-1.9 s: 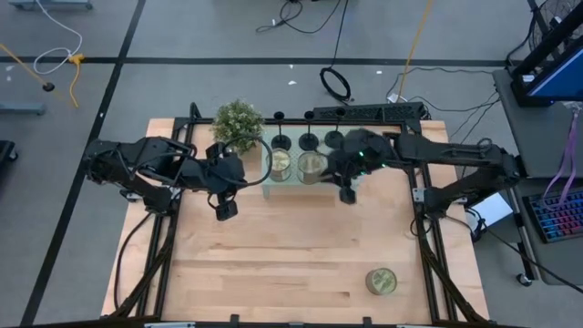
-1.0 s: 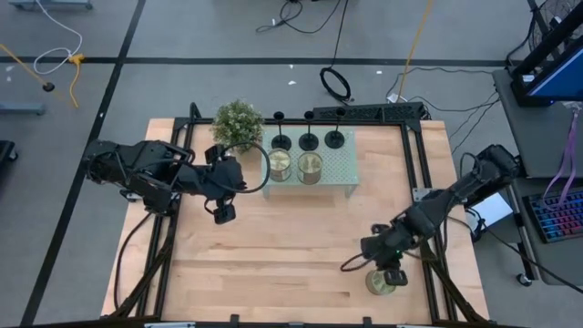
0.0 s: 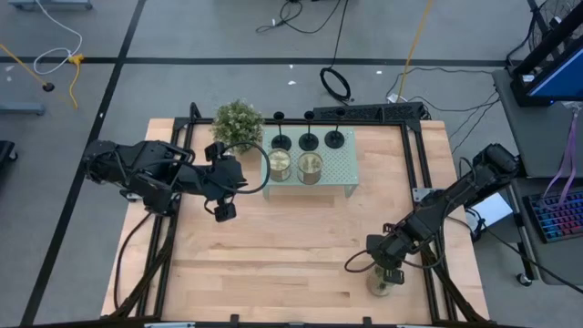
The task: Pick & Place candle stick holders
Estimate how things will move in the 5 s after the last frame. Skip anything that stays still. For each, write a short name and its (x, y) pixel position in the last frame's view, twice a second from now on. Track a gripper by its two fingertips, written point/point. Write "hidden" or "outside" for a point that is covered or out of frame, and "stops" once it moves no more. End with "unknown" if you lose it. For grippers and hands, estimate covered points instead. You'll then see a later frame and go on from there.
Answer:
glass jar candle: (381, 281) (363, 275) (346, 206) (343, 172) (343, 167) (341, 164) stops
robot's left gripper: (247, 180)/(247, 183) (247, 180)/(248, 183) (248, 180)/(249, 183) (251, 180)/(252, 183) (250, 180)/(250, 183) (249, 180)/(249, 183) (232, 166)/(233, 169) (210, 169)/(211, 172) (211, 188)/(212, 191) (224, 236)/(223, 239) (214, 196)/(214, 199)
robot's right gripper: (385, 264)/(385, 264) (362, 259)/(362, 259) (343, 190)/(343, 190) (348, 157)/(348, 157) (341, 151)/(340, 149) (343, 148)/(343, 141) (356, 161)/(356, 155) (366, 179)/(366, 176) (375, 193)/(374, 191) (376, 198)/(376, 196) (375, 198)/(375, 196)

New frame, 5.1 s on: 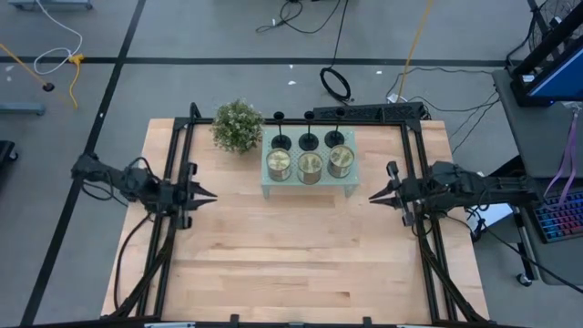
robot's left gripper: (217, 197)/(217, 200) (228, 188)/(228, 191) (229, 190)/(229, 193) (231, 192)/(231, 195) (232, 196)/(232, 199) stops

